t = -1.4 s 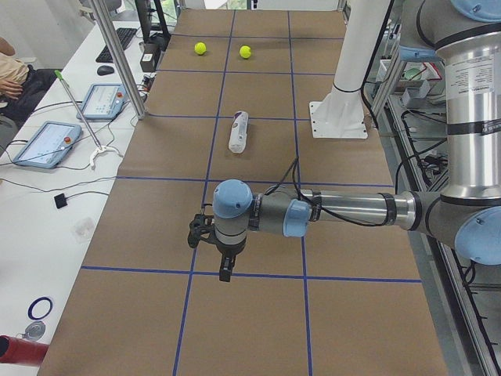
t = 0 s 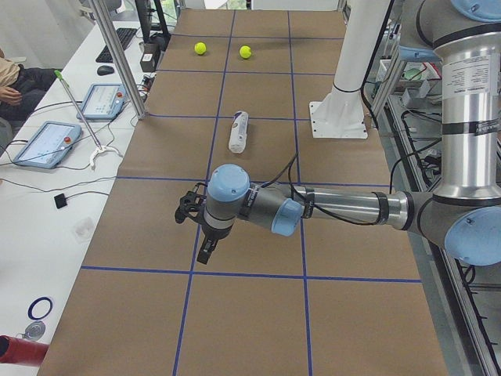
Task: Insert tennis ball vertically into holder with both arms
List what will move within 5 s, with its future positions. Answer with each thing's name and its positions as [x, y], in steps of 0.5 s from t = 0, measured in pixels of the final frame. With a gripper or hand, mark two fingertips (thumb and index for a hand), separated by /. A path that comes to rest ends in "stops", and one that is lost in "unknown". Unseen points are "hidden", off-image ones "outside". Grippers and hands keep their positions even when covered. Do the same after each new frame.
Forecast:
robot's left gripper: [205, 259]/[217, 233] [187, 237]/[201, 213] [180, 182]/[198, 166] [191, 132]/[211, 123] [221, 116]/[239, 109] [231, 107]/[250, 104] [233, 104]/[251, 104] [229, 107]/[247, 109] [230, 113]/[247, 115] [231, 116]/[248, 119] [231, 119]/[247, 121]

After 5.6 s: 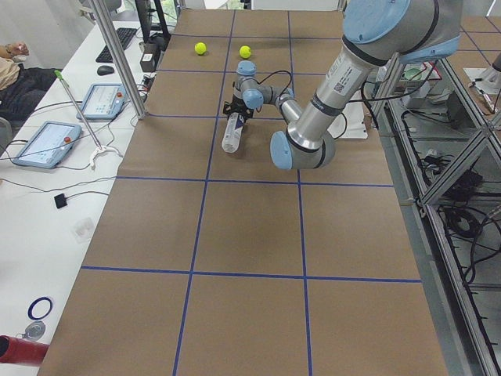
clear tennis ball can: [233, 132] [229, 118] [225, 104] [224, 87] [227, 66] [219, 71] [211, 77] [216, 84] [220, 90] [224, 96] [225, 96]
hand on the left: [22, 47]/[28, 52] [24, 49]/[30, 54] [27, 52]/[32, 57] [29, 53]/[34, 59] [30, 53]/[35, 60] [31, 54]/[36, 60] stops
robot's left gripper: [229, 120]/[245, 122] [229, 119]/[243, 121] [223, 96]/[237, 99] [217, 67]/[231, 69] [216, 41]/[230, 37] [206, 44]/[220, 38] [200, 61]/[214, 54] [208, 79]/[221, 71] [214, 80]/[227, 73] stops
robot's right gripper: [247, 10]/[244, 4] [247, 10]/[244, 4] [247, 10]/[244, 4] [247, 10]/[244, 4] [247, 10]/[244, 4] [247, 10]/[244, 4] [247, 9]/[244, 4] [246, 9]/[243, 4] [246, 9]/[243, 4] [243, 10]/[242, 5] [240, 22]/[241, 16]

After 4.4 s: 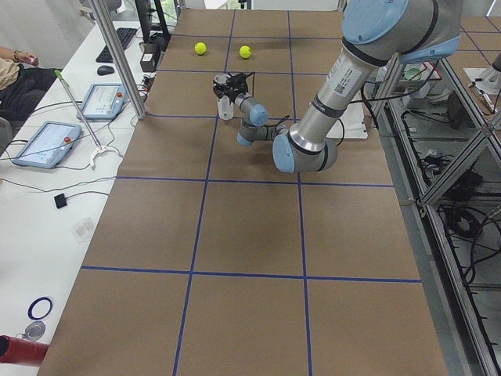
yellow tennis ball: [245, 52] [245, 52] [245, 52] [245, 52] [245, 52] [245, 52] [244, 52] [243, 52] [234, 55] [230, 53] [228, 47]
hand on the left: [33, 56]/[38, 63] [33, 56]/[38, 63] [33, 56]/[38, 63] [34, 58]/[40, 64] [44, 67]/[49, 71] [53, 74]/[57, 78] outside outside outside outside [60, 63]/[66, 64]
hand on the right: outside outside outside outside outside [58, 66]/[63, 67] [72, 44]/[77, 46] [85, 22]/[90, 25] [76, 28]/[81, 31] [70, 32]/[74, 37] [68, 36]/[72, 43]
robot's right gripper: [244, 10]/[242, 4] [240, 19]/[241, 14] [239, 37]/[241, 30] [241, 45]/[242, 38] [242, 52]/[243, 44] [245, 54]/[246, 45] [247, 56]/[248, 47] [245, 56]/[246, 50] [236, 59]/[237, 55] [230, 55]/[232, 54] [227, 47]/[230, 49]

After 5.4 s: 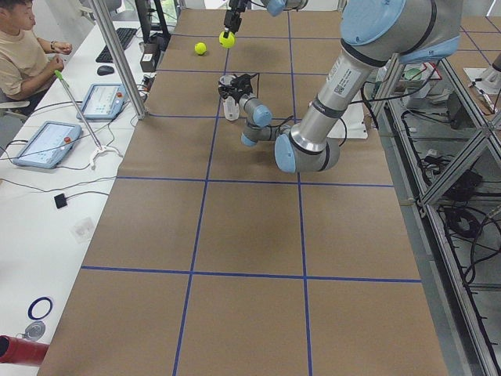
yellow tennis ball: [227, 39] [229, 43] [230, 46] [229, 53] [229, 58] [229, 62] [230, 66] [232, 68] [233, 69] [232, 91] [232, 107]
hand on the left: [58, 59]/[63, 64] [56, 60]/[60, 65] [53, 60]/[57, 66] [37, 73]/[43, 77] [33, 99]/[36, 105] [32, 107]/[34, 114] stops
robot's right gripper: [226, 39]/[231, 41] [227, 38]/[232, 40] [228, 46]/[234, 47] [228, 55]/[234, 54] [228, 59]/[234, 57] [228, 64]/[234, 62] [228, 67]/[235, 65] [231, 70]/[237, 67] stops

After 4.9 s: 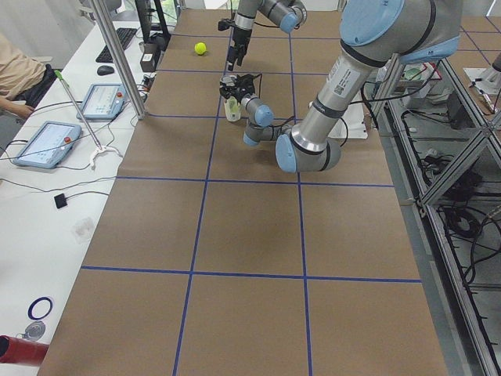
robot's left gripper: [221, 83]/[237, 77] [220, 83]/[236, 77] [217, 83]/[233, 77] [217, 85]/[233, 79] [218, 87]/[234, 81] [218, 87]/[234, 82] [217, 93]/[233, 87] stops
robot's right gripper: [231, 71]/[239, 66] [231, 71]/[238, 66] [230, 69]/[236, 64] [228, 63]/[234, 57] [226, 56]/[230, 50] [221, 47]/[223, 40] [219, 41]/[221, 33] [214, 41]/[214, 33] [210, 46]/[209, 38] [203, 46]/[203, 37] [198, 47]/[199, 38]

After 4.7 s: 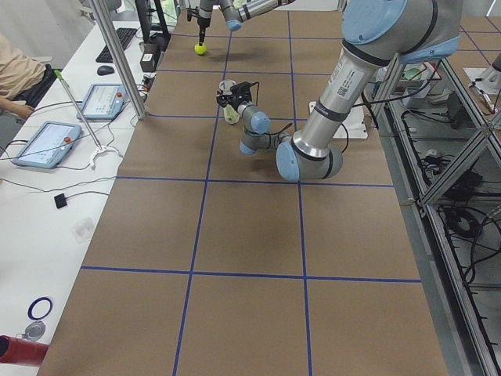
yellow tennis ball: [200, 49] [200, 49] [200, 49] [200, 48] [198, 46] [197, 44] [204, 44] [211, 45] [219, 53] [227, 63] [230, 76]
robot's right gripper: [200, 46]/[200, 37] [198, 48]/[199, 39] [201, 52]/[201, 42] [202, 52]/[202, 45] [199, 50]/[199, 44] [196, 45]/[198, 41] [200, 41]/[203, 37] [209, 46]/[214, 43] [218, 59]/[224, 56] [226, 68]/[231, 64] [228, 72]/[233, 67]

